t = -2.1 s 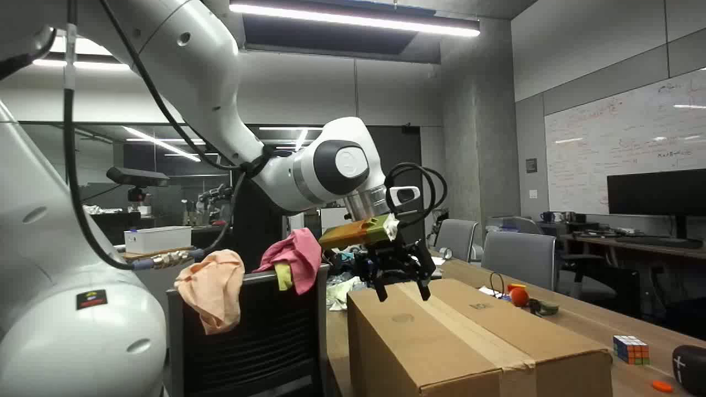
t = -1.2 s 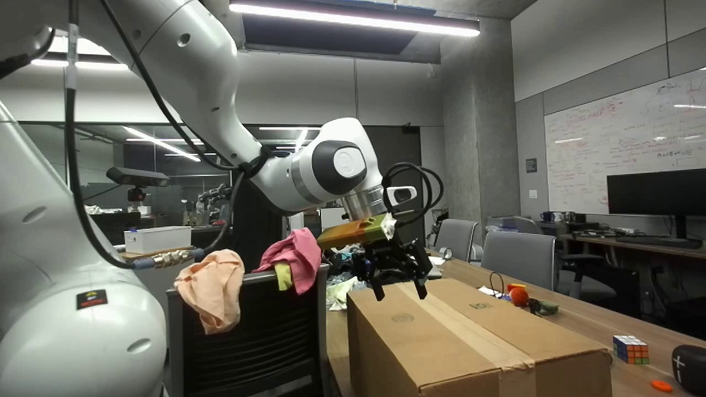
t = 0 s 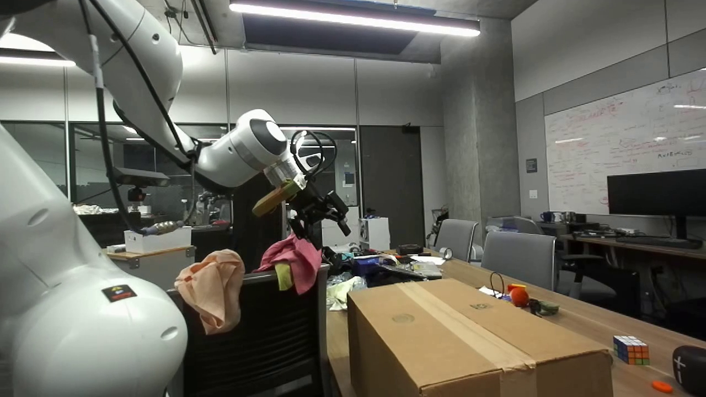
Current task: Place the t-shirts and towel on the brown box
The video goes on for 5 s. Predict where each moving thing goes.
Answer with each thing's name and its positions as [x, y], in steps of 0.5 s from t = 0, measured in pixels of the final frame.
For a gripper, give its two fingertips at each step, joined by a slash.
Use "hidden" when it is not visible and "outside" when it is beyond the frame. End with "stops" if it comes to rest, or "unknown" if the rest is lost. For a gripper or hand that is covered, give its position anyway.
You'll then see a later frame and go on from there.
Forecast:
pink t-shirt: [295, 259] [295, 259] [295, 259] [295, 259] [295, 259] [295, 259] [297, 257] [295, 245] [294, 228] [294, 211] [307, 194]
gripper: [348, 234]/[322, 248] [312, 219]/[286, 229] [301, 221]/[274, 229] [299, 232]/[272, 240] [299, 237]/[276, 244] [301, 238]/[294, 241] [305, 234]/[304, 234] [301, 211]/[300, 212] [294, 181]/[293, 181] [292, 152]/[291, 153] [302, 133]/[302, 134]

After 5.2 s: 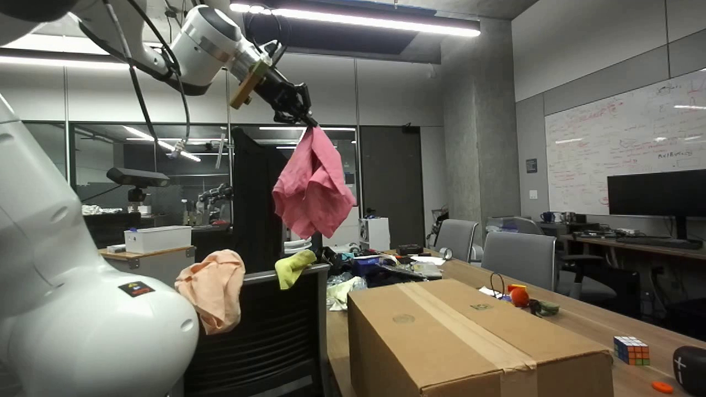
pink t-shirt: [313, 187] [371, 182] [417, 186] [446, 199] [461, 253] [468, 321] stops
gripper: [317, 124]/[316, 125] [372, 108]/[371, 109] [411, 114]/[410, 115] [441, 114]/[441, 115] [451, 106]/[444, 120] [430, 111]/[411, 140] [358, 153]/[336, 176] [308, 189]/[283, 204] [276, 209]/[249, 218] [251, 229]/[222, 232] [243, 248]/[213, 248]

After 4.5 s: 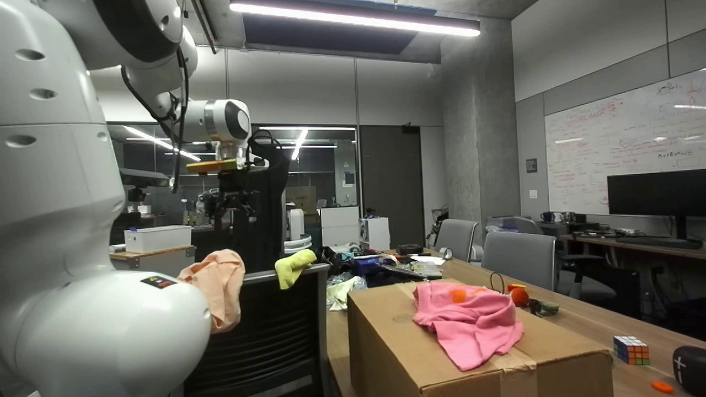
peach t-shirt: [213, 289] [213, 289] [213, 289] [214, 288] [217, 284] [220, 279] [227, 256] [235, 234] [252, 210] [293, 195] [338, 182]
gripper: [250, 231]/[221, 233] [242, 250]/[213, 249] [243, 263]/[213, 262] [241, 270]/[214, 269] [233, 272]/[222, 272] [232, 261]/[227, 262] [235, 236]/[229, 237] [237, 213]/[232, 214] [254, 188]/[250, 189] [291, 173]/[287, 174] [339, 156]/[335, 158]

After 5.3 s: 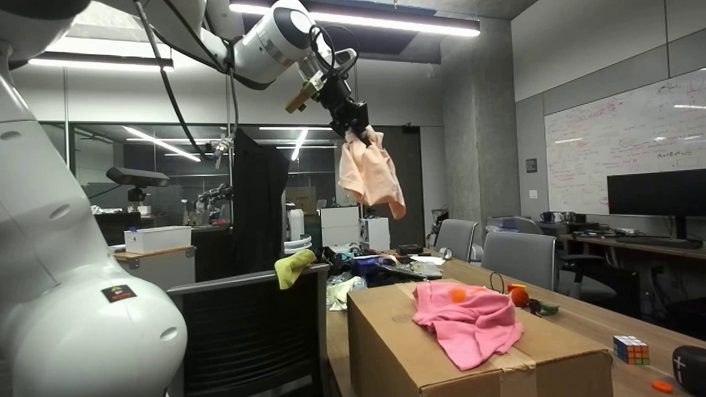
peach t-shirt: [371, 171] [402, 172] [425, 182] [442, 232] [449, 324] stops
gripper: [370, 146]/[366, 148] [400, 143]/[397, 145] [422, 150]/[419, 153] [444, 143]/[433, 152] [436, 140]/[419, 158] [374, 168]/[354, 183] [328, 193]/[304, 197] [300, 226]/[273, 228] [288, 245]/[261, 247] [287, 250]/[260, 252] [297, 254]/[271, 256]

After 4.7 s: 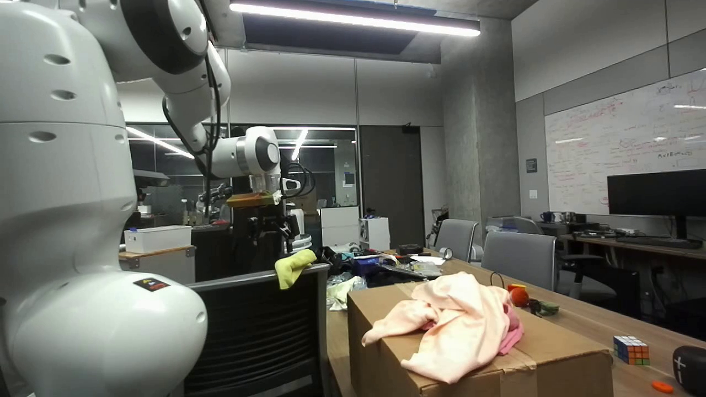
yellow towel: [293, 267] [294, 268] [295, 266] [297, 261] [304, 249] [311, 238] [324, 227] [352, 218] [388, 221] [409, 245] [429, 270]
gripper: [290, 251]/[263, 253] [304, 257]/[279, 261] [309, 259]/[285, 263] [304, 260]/[293, 262] [303, 259]/[299, 260] [310, 248]/[307, 249] [320, 223]/[317, 224] [354, 214]/[351, 216] [394, 209]/[391, 211] [428, 210]/[426, 211] [442, 206]/[436, 211]

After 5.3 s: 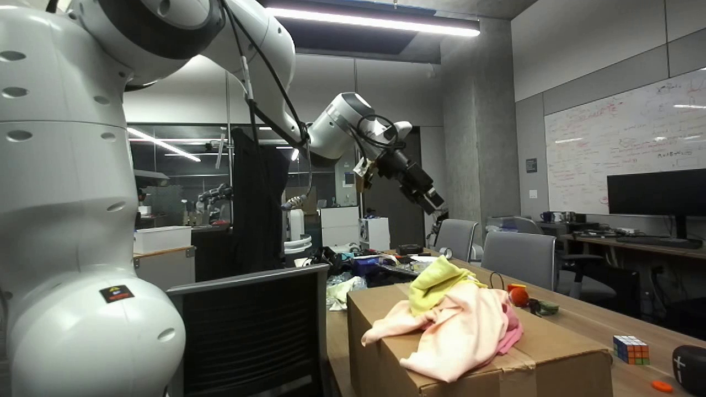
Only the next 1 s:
gripper: [441, 203]/[434, 211] [421, 218]/[406, 229] [393, 236]/[368, 247]

